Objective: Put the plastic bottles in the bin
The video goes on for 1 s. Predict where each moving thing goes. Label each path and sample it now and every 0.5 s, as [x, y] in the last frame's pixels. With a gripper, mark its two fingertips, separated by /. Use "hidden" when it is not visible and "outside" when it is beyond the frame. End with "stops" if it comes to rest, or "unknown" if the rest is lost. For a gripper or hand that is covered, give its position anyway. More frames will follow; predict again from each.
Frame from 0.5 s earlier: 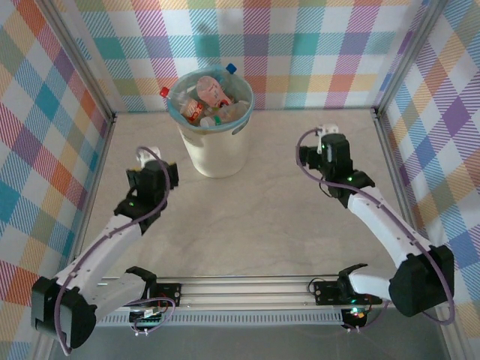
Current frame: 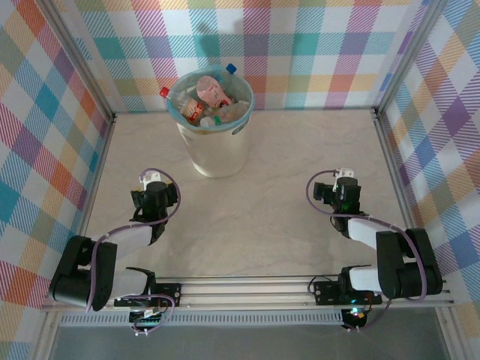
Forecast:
robot's left gripper: [141, 189]/[166, 184] [150, 179]/[176, 177] [153, 180]/[178, 178]
robot's right gripper: [321, 183]/[347, 186] [320, 175]/[344, 176] [317, 173]/[341, 173]

